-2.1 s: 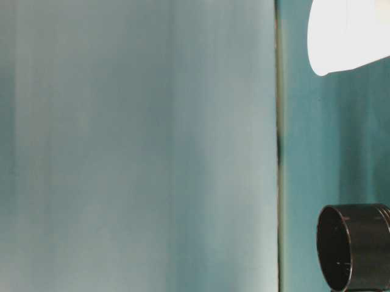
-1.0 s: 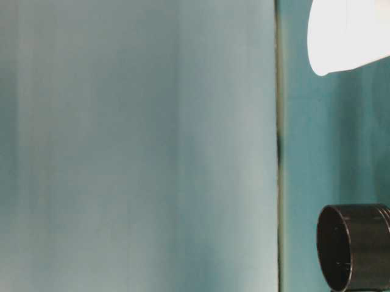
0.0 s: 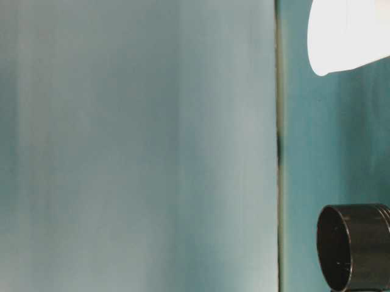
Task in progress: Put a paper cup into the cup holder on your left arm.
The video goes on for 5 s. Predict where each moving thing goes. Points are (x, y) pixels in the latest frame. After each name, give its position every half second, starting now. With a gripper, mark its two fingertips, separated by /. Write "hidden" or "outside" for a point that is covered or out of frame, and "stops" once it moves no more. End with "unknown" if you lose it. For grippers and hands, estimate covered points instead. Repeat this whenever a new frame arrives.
black cup holder with handle: (357, 249) (357, 249) (357, 249) (357, 249) (357, 247) (351, 238) (341, 225) (329, 202) (324, 165) (338, 141) (350, 138)
left gripper: outside outside outside outside outside outside outside (321, 250)/(318, 247) (317, 211)/(313, 208) (332, 187)/(328, 184) (349, 185)/(345, 182)

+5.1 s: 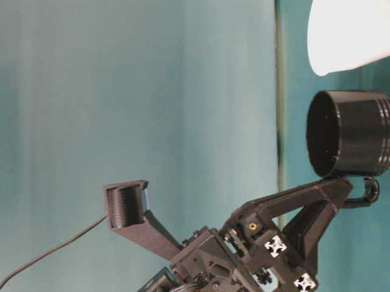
left gripper: (352, 185)/(349, 182) (354, 185)/(350, 182) (359, 183)/(355, 180) (361, 186)/(358, 182) (361, 181)/(353, 178) (368, 182)/(340, 179) (349, 188)/(317, 184) (329, 228)/(301, 219) (323, 279)/(296, 260) (327, 284)/(298, 262) (329, 286)/(299, 263)
right gripper: outside outside outside outside outside outside outside outside (319, 25)/(314, 22) (341, 40)/(333, 38) (349, 38)/(342, 37)

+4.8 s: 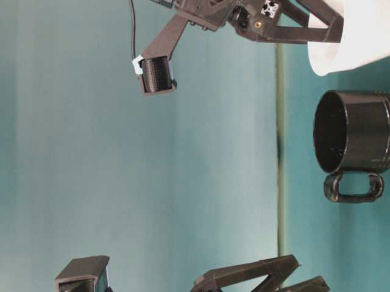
white paper cup: (350, 32) (347, 32) (320, 16) (234, 80) (256, 115) (282, 130) (298, 133) (314, 132) (317, 133) (322, 133) (322, 133)
right gripper: (352, 38)/(340, 36) (342, 37)/(339, 35) (295, 18)/(294, 16) (209, 80)/(208, 78) (234, 115)/(232, 112) (266, 133)/(264, 131) (287, 137)/(285, 134) (306, 135)/(303, 133) (309, 134)/(303, 130) (314, 141)/(298, 124) (285, 120)/(273, 108)

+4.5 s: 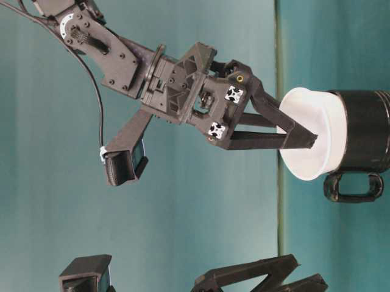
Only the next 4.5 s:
right gripper: (315, 142)/(299, 125) (286, 121)/(273, 109) (257, 100)/(248, 93) (241, 82)/(235, 78) (235, 67)/(232, 65) (235, 66)/(232, 64) stops

